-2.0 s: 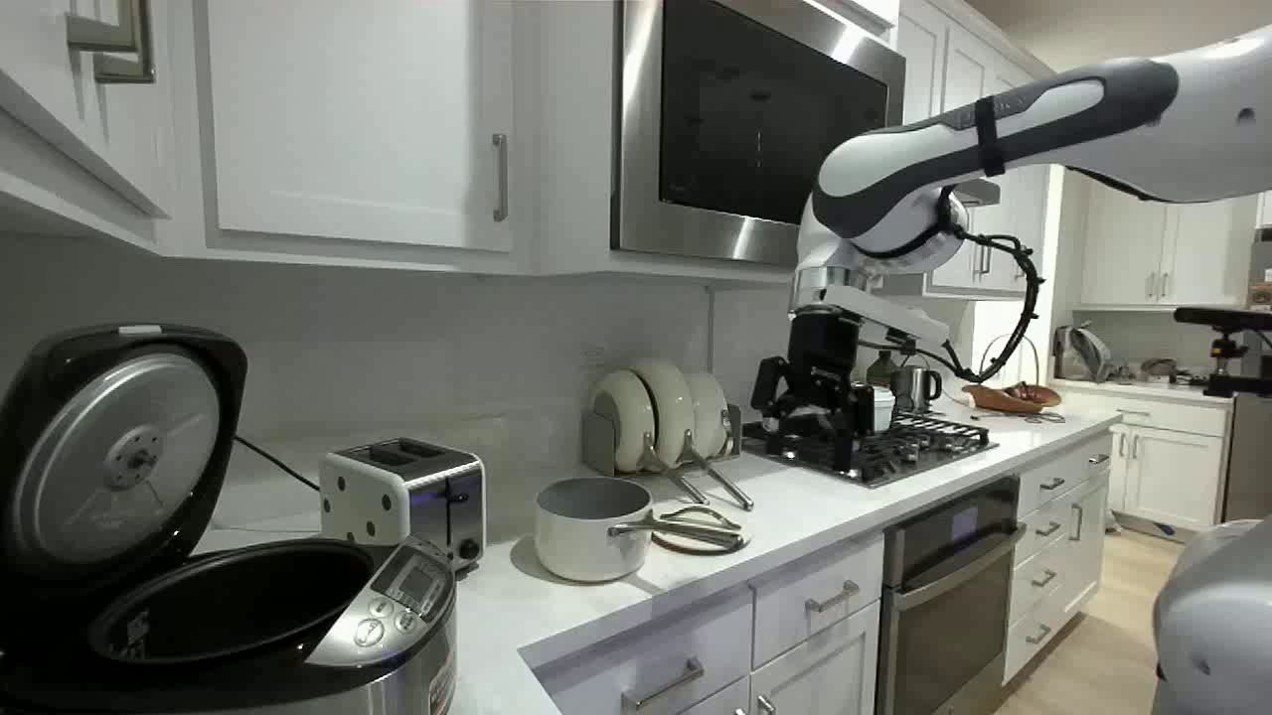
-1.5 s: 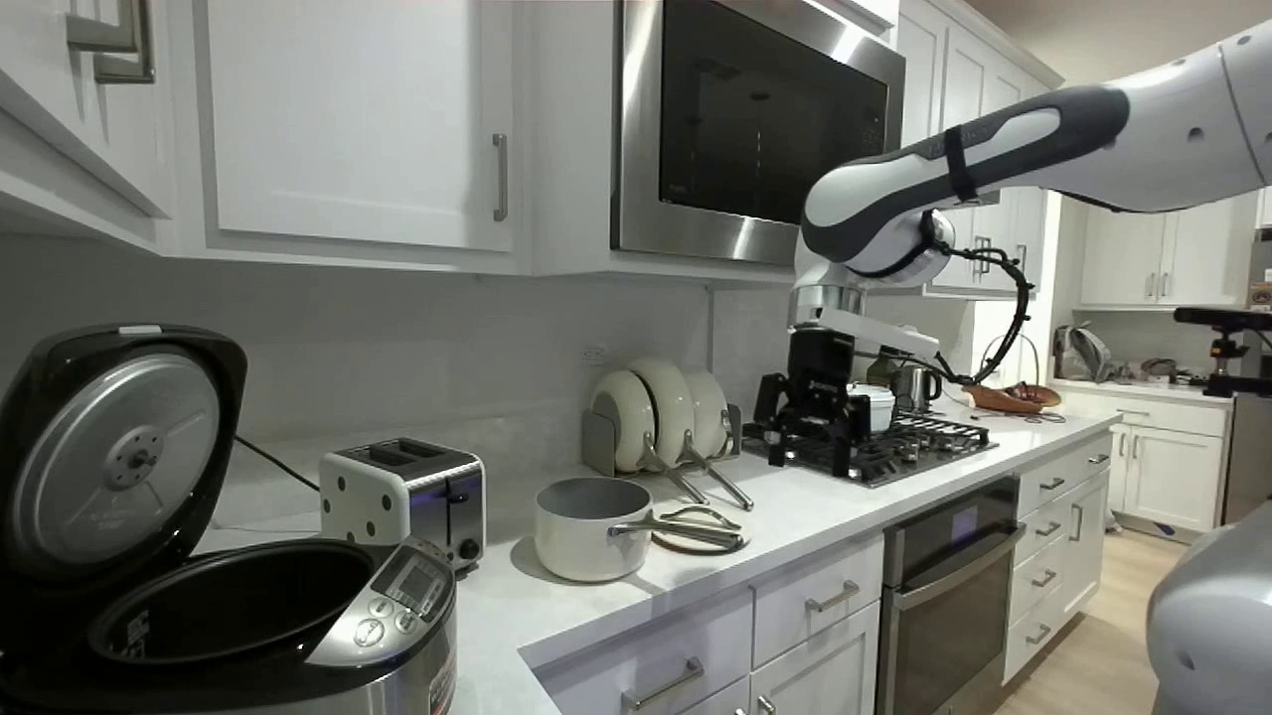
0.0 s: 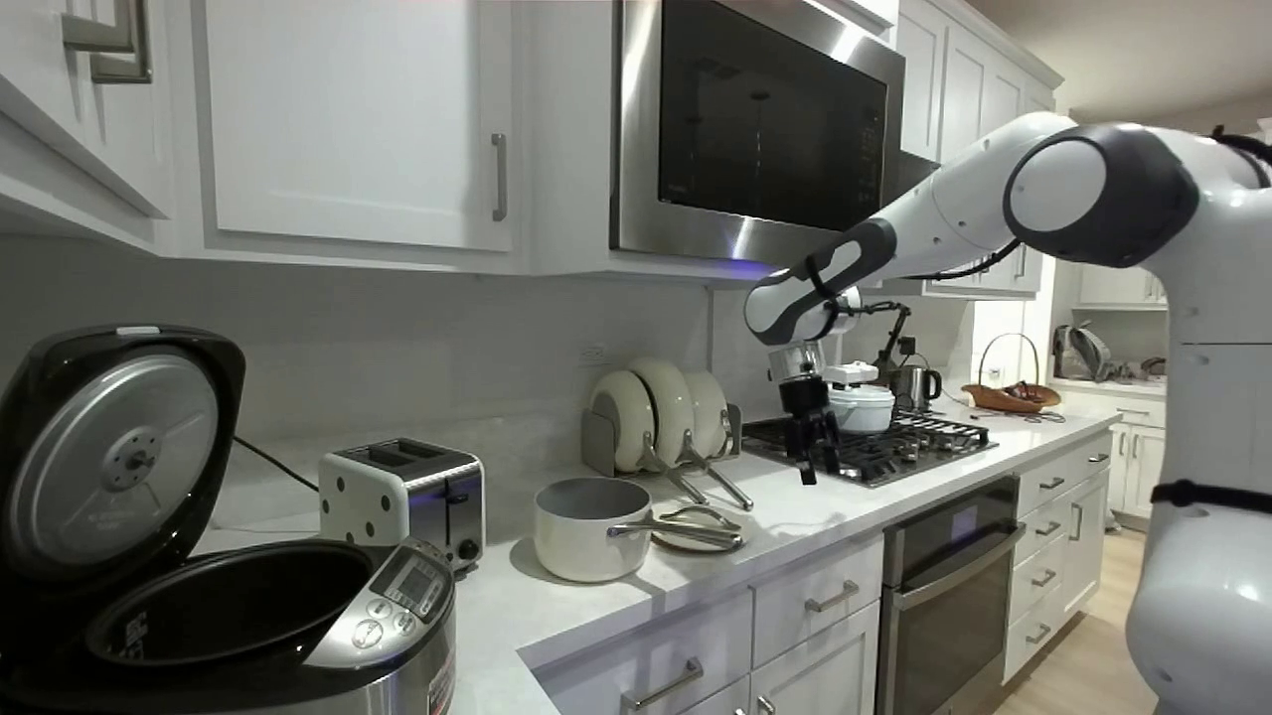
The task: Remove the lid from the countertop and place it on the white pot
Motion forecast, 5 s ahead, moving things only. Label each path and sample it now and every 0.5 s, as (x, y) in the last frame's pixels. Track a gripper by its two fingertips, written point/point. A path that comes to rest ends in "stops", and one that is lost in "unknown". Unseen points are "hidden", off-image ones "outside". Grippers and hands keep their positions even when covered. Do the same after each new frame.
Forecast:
gripper: (832, 474)/(811, 484) (836, 485)/(828, 495) (820, 497)/(811, 508) (788, 505)/(778, 518) (767, 511)/(754, 524) (759, 509)/(746, 524) (753, 503)/(739, 518) (747, 492)/(734, 506) (740, 491)/(728, 505) (723, 495)/(711, 508) (717, 504)/(705, 516)

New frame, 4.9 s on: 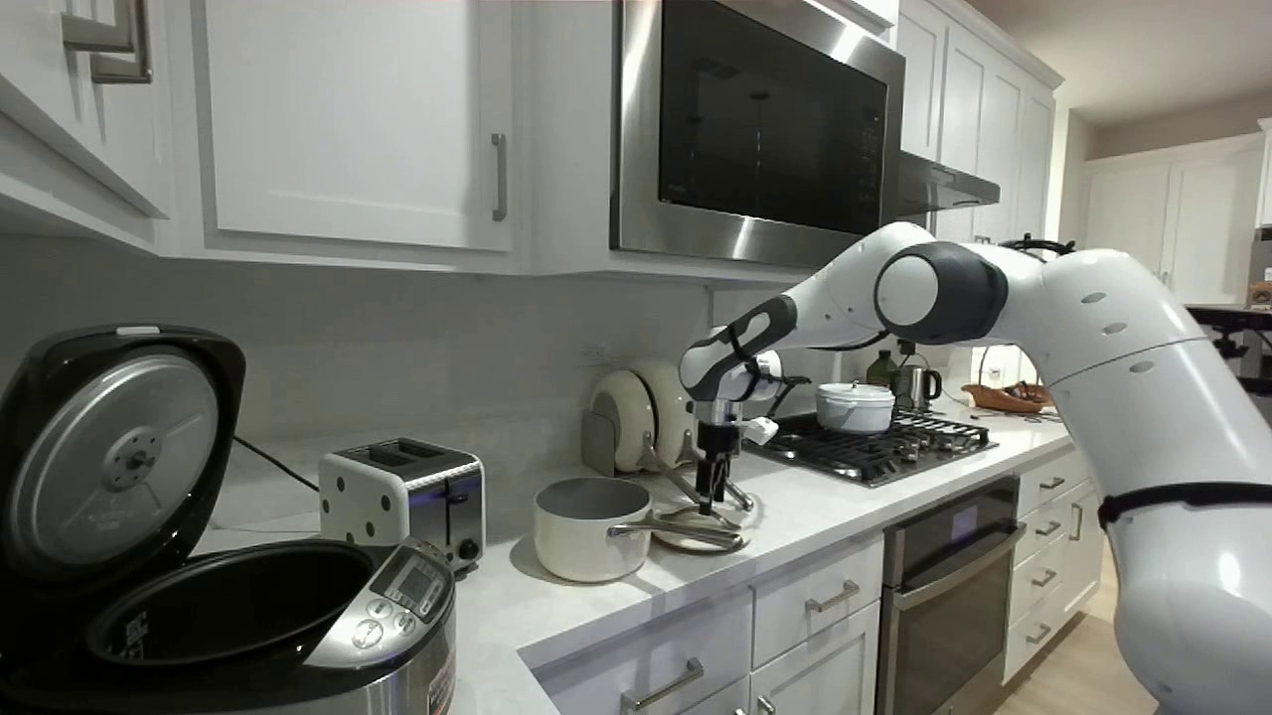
cream pot lid with metal handle: (698, 526) (698, 526) (698, 526) (699, 525) (703, 522) (714, 519) (732, 517) (750, 515) (767, 529) (784, 547) (783, 568)
gripper: (717, 500)/(706, 513) (711, 513)/(704, 521) (705, 516)/(702, 519) (705, 515)/(701, 518) (711, 514)/(706, 517) (718, 511)/(712, 513) (725, 504)/(718, 506) (751, 505)/(743, 506) (781, 517)/(773, 518) (788, 536)/(779, 538) (792, 561)/(782, 564)

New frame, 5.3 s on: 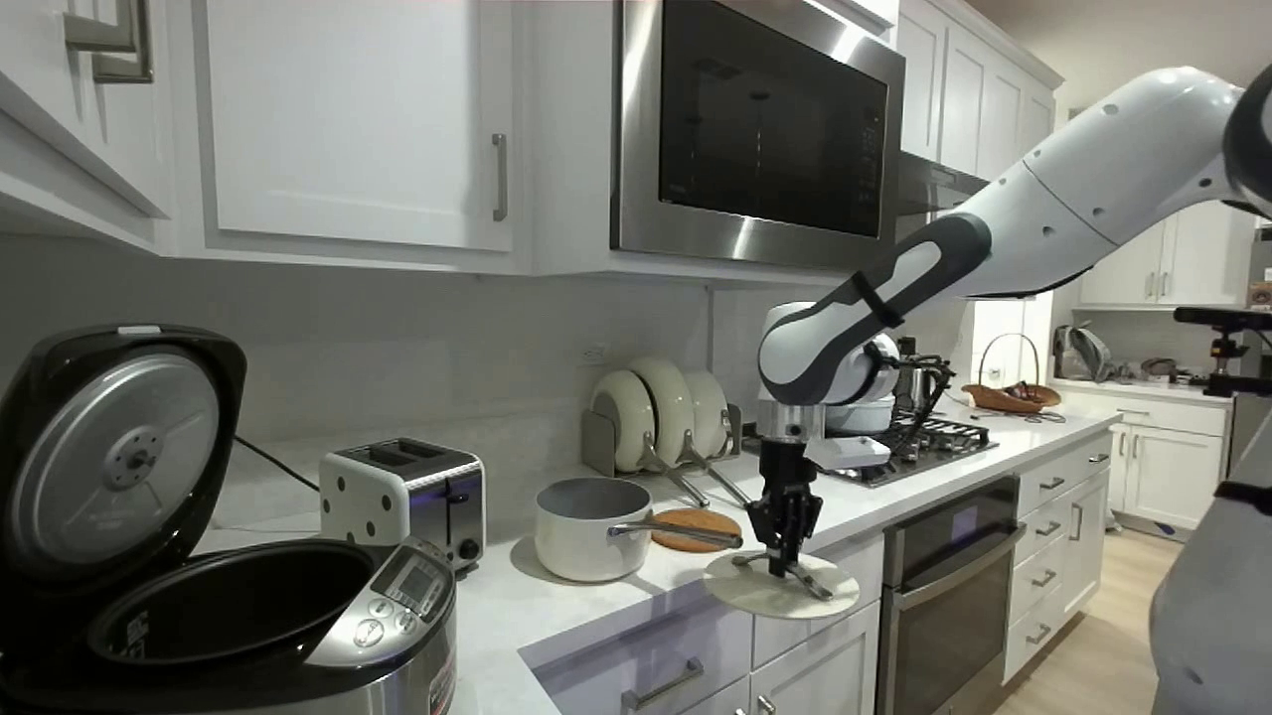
cream pot lid with metal handle: (781, 582) (751, 593) (711, 596) (683, 575) (658, 553) (647, 542) (632, 528) (609, 509) (596, 493) stops
gripper: (788, 569)/(777, 573) (758, 579)/(747, 582) (721, 583)/(708, 587) (691, 565)/(676, 568) (668, 535)/(653, 537) (657, 525)/(642, 528) (642, 514)/(629, 517) (616, 497)/(603, 498) (603, 483)/(590, 484) stops

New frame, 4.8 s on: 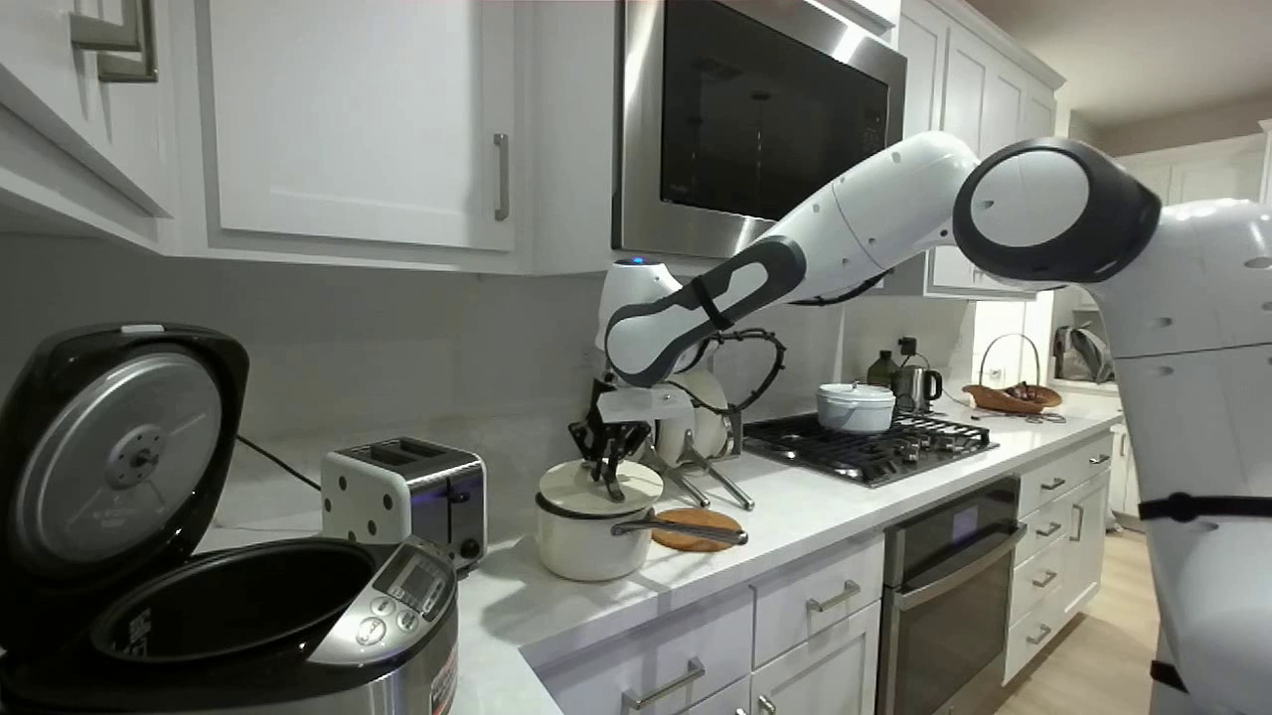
gripper: (609, 474)/(596, 476) (603, 481)/(591, 483) (603, 487)/(590, 489) (603, 487)/(591, 489) (606, 485)/(594, 486) (607, 484)/(595, 486) (606, 485)/(594, 487) (603, 485)/(591, 487) (604, 482)/(586, 484) (616, 473)/(573, 478) (631, 491)/(582, 496)

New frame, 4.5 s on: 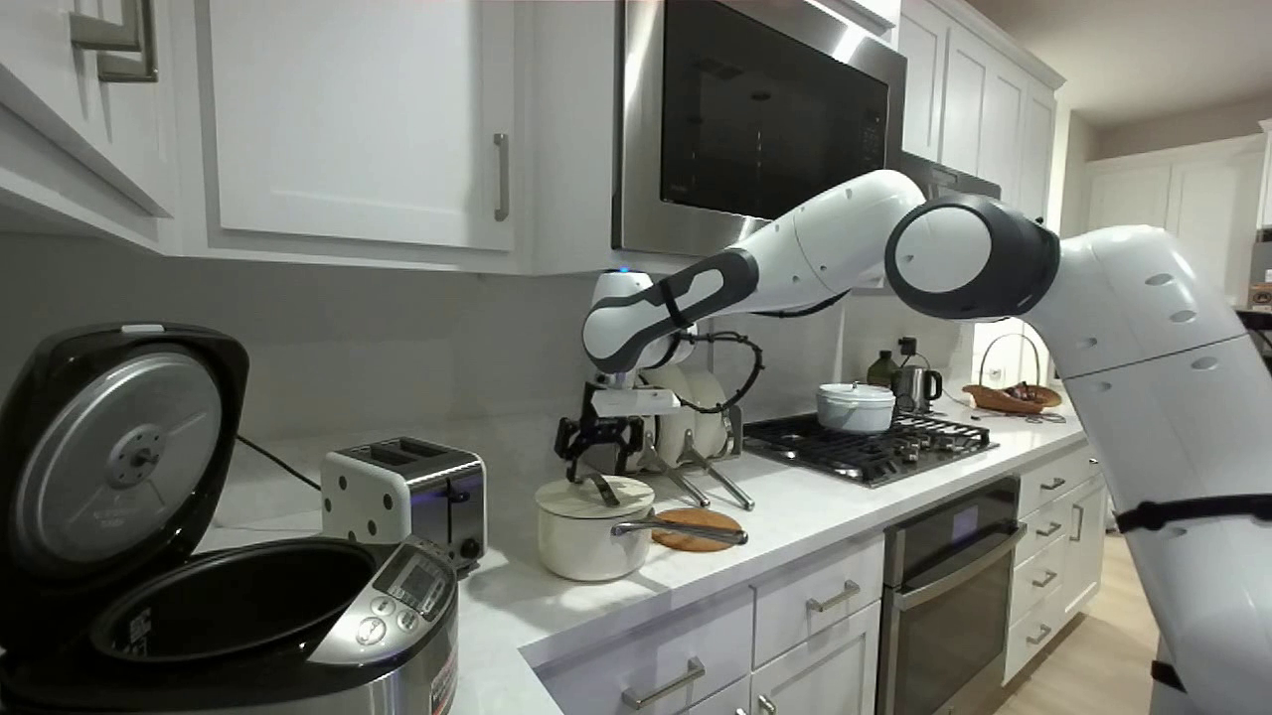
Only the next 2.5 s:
gripper: (617, 473)/(573, 478) (632, 492)/(582, 497) (644, 499)/(593, 507) (654, 514)/(602, 528) (644, 521)/(590, 537) (649, 493)/(595, 508)

